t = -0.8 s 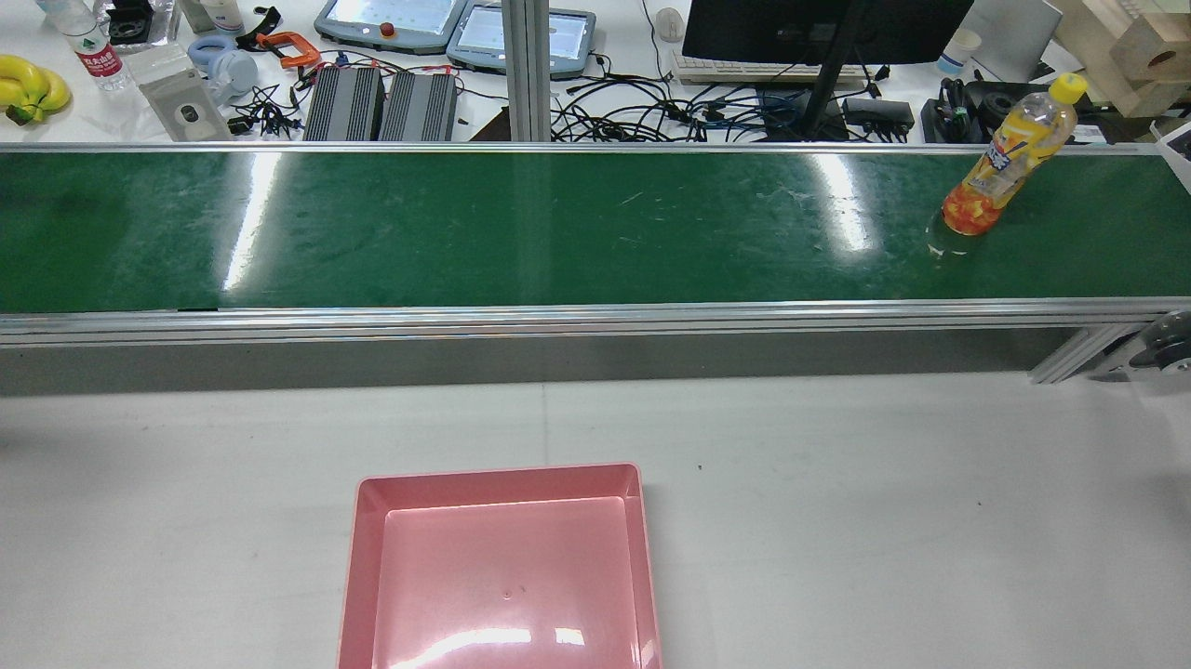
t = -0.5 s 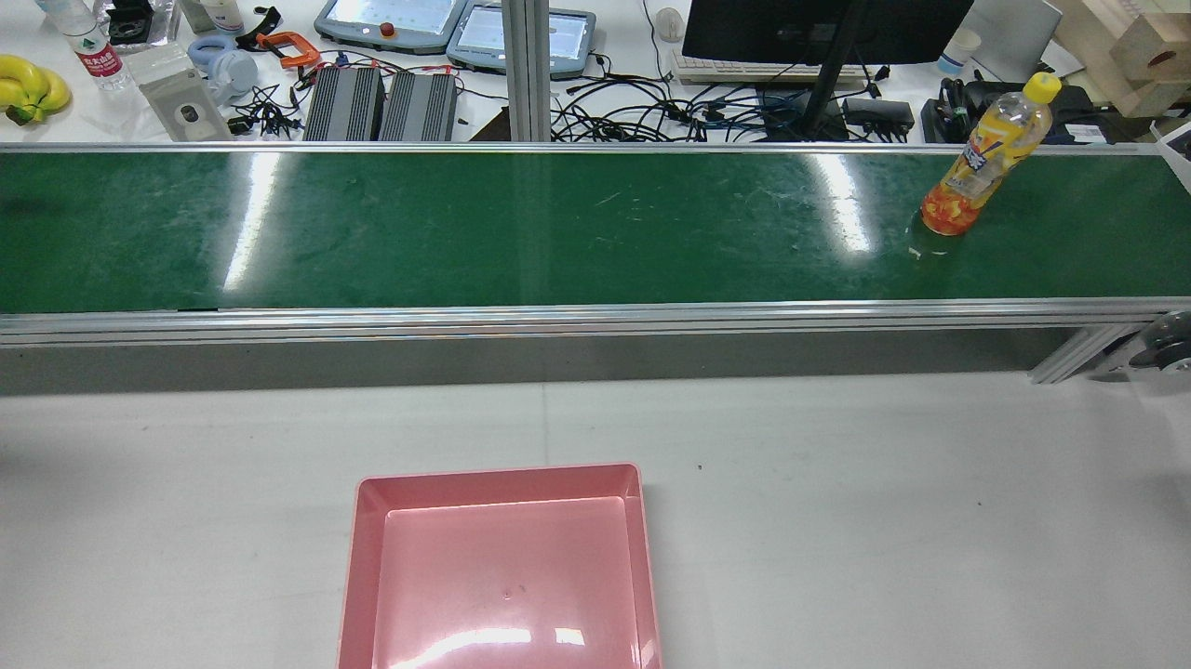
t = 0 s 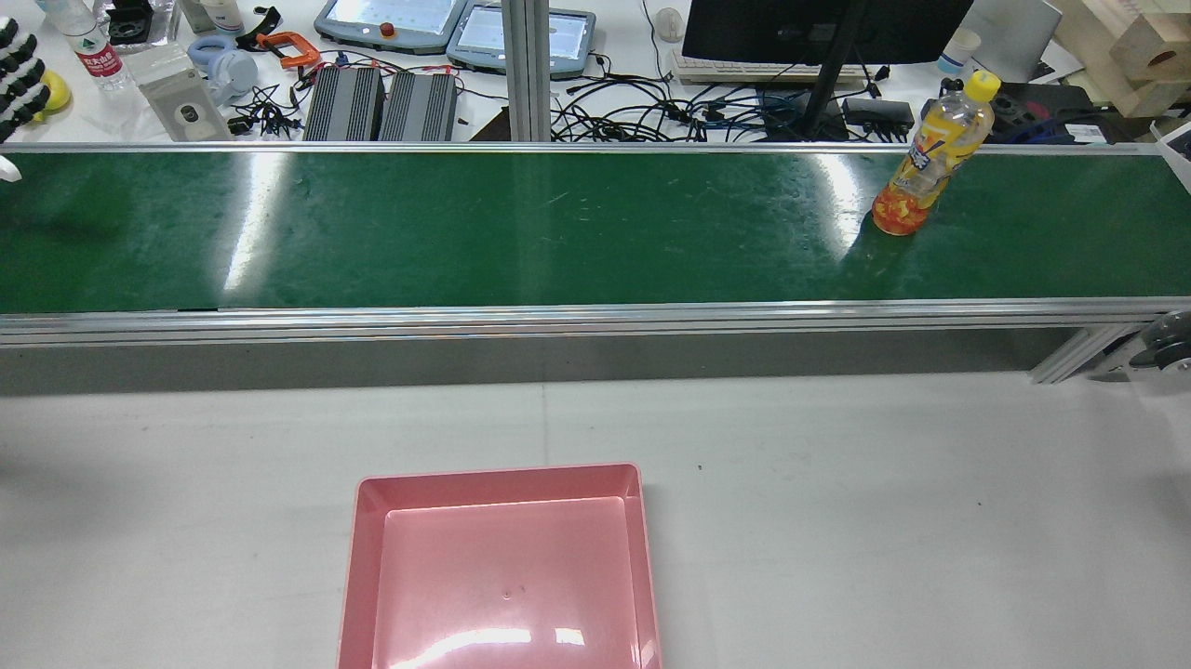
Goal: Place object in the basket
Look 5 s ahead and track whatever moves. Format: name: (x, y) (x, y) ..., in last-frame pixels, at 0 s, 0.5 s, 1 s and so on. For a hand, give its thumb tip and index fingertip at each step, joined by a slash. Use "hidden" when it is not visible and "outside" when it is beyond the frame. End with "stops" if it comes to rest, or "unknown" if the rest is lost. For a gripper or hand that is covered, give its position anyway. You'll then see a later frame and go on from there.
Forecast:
orange drink bottle with yellow cap: (932, 156) (884, 156) (832, 154) (780, 154) (726, 154) (672, 154) (618, 154) (559, 153) (503, 152) (448, 152) (390, 151)
five-fingered robot hand: (19, 177)/(15, 22) (63, 203)/(82, 59) (26, 173)/(73, 43) (22, 162)/(54, 32) (25, 164)/(51, 29) (29, 165)/(49, 27) (32, 167)/(47, 24) (29, 166)/(46, 26) (22, 160)/(43, 24) (36, 165)/(56, 26) (65, 175)/(83, 29)

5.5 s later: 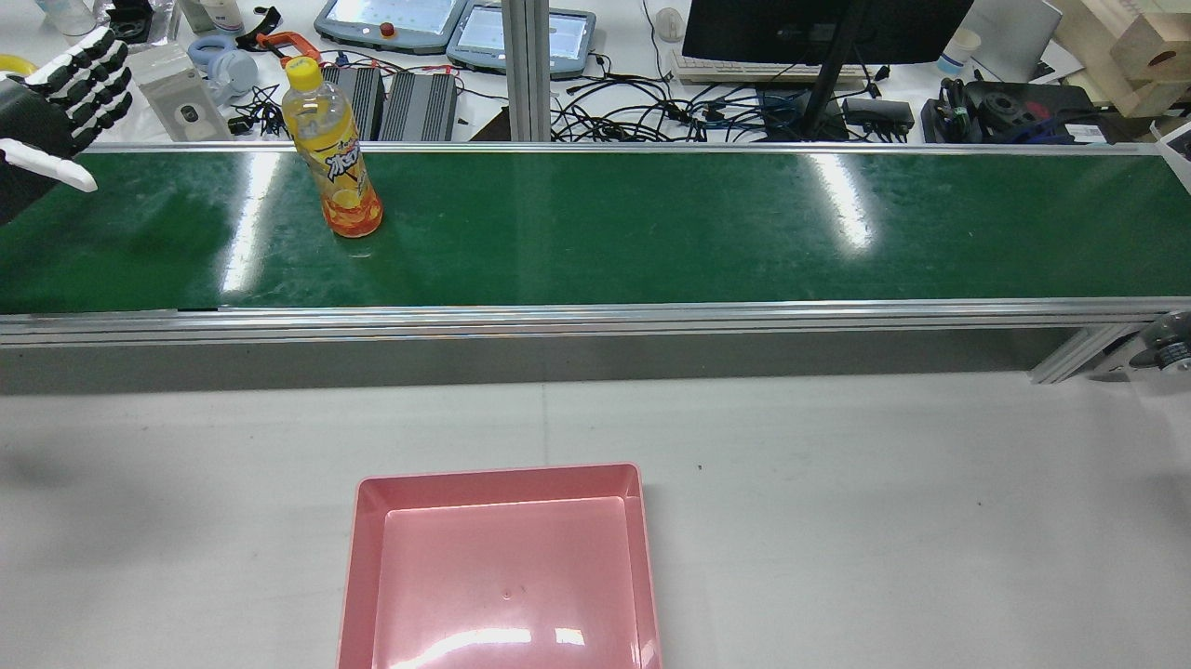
orange drink bottle with yellow cap: (333, 151) (274, 151) (228, 149) (195, 146) (163, 144) (216, 181) (299, 255) (374, 387) (411, 490) (441, 565) (494, 599)
five-fingered robot hand: (93, 186)/(110, 32) (145, 185)/(167, 38) (174, 172)/(191, 42) (178, 147)/(181, 43) (183, 123)/(172, 44) (246, 159)/(245, 91) (330, 240)/(347, 180) (409, 388)/(440, 334) (450, 520)/(487, 453) (449, 628)/(511, 544) (430, 667)/(558, 502)

